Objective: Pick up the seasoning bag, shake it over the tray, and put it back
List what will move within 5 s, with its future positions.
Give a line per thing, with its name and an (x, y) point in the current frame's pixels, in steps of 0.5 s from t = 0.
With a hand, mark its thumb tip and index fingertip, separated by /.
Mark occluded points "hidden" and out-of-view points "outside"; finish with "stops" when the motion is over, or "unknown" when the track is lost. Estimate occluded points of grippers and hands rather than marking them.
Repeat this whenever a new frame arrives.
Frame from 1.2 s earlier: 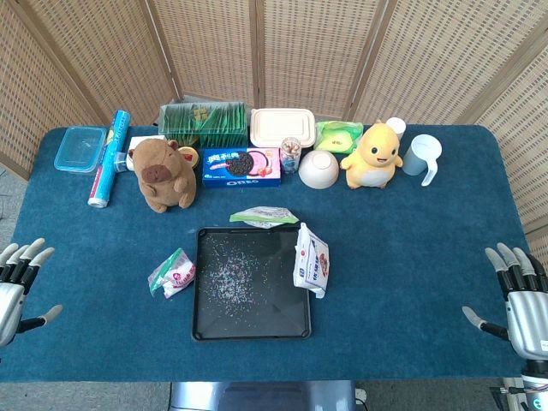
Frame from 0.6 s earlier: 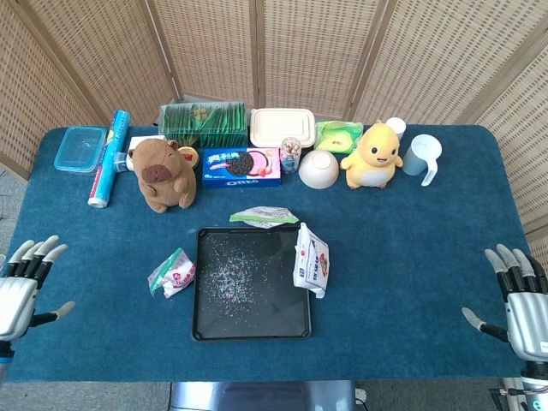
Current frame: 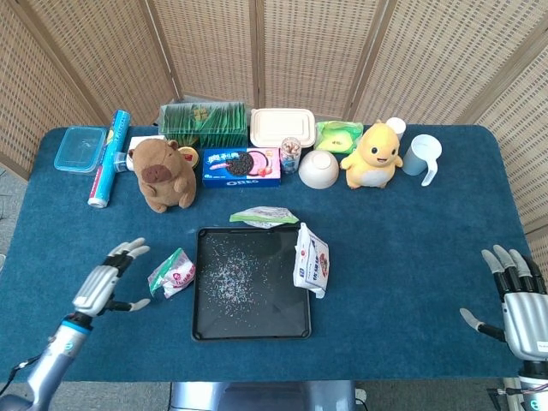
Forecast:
pink and white seasoning bag with green strip: (172, 273) (173, 275) (175, 279) (172, 274) (164, 272) (170, 266) (181, 258) (189, 255) (193, 251) (196, 248) (192, 257)
left robot hand: (149, 301)/(149, 248) (173, 294)/(178, 252) (167, 292)/(178, 260) (163, 285)/(173, 257) (157, 273)/(169, 250) (161, 259)/(185, 250) (171, 252)/(203, 250) (176, 252)/(211, 246) (178, 250)/(206, 240) (179, 249)/(199, 236) (179, 254)/(203, 244)

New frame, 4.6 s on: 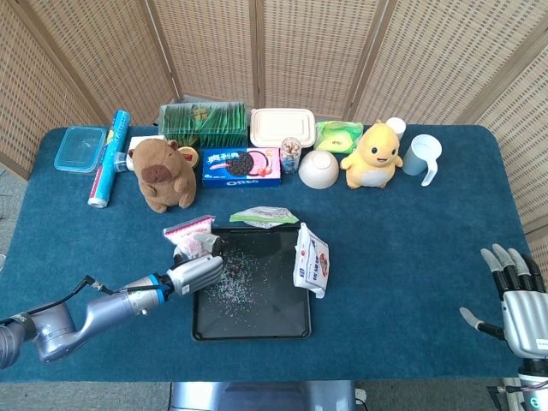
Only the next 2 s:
pink and white seasoning bag with green strip: (195, 248) (192, 259) (178, 266) (176, 272) (181, 278)
left robot hand: (178, 250)/(198, 236) (179, 255)/(205, 245) (164, 271)/(178, 249) (161, 287)/(165, 256) (165, 291)/(166, 246)

